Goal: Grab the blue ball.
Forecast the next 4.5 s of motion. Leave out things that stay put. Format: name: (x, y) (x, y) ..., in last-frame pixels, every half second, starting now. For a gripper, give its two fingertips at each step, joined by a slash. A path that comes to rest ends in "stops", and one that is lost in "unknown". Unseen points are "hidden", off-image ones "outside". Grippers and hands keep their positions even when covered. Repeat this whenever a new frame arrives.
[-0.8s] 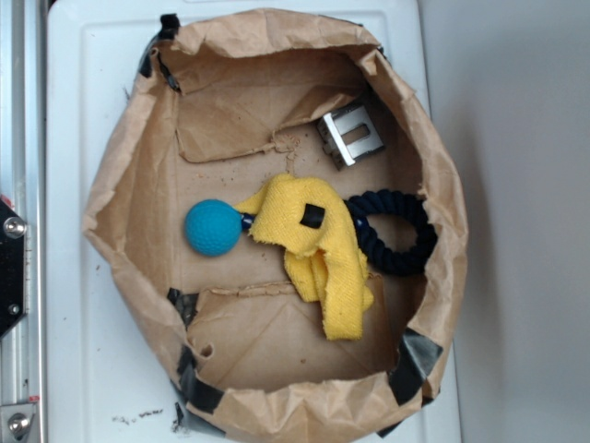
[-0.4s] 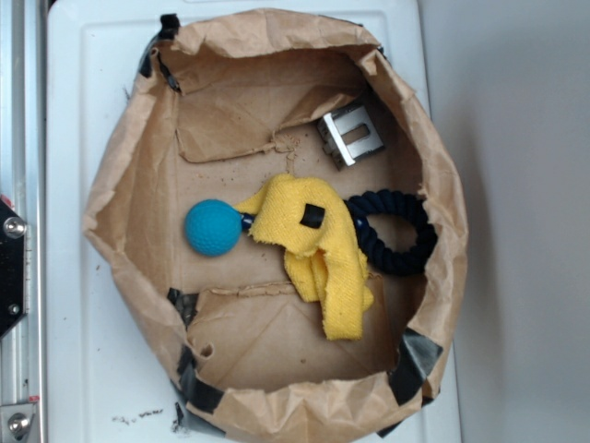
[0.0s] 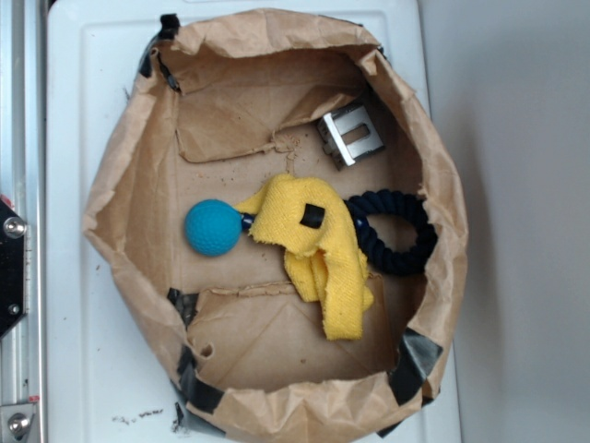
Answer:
black robot gripper: outside (32, 238)/(147, 231) (103, 166)/(200, 171) (138, 144)/(221, 156) (138, 146)/(217, 159) (143, 150)/(218, 163) (164, 184)/(236, 195) (179, 213)/(247, 223) (188, 219)/(245, 229) (189, 221)/(241, 231)

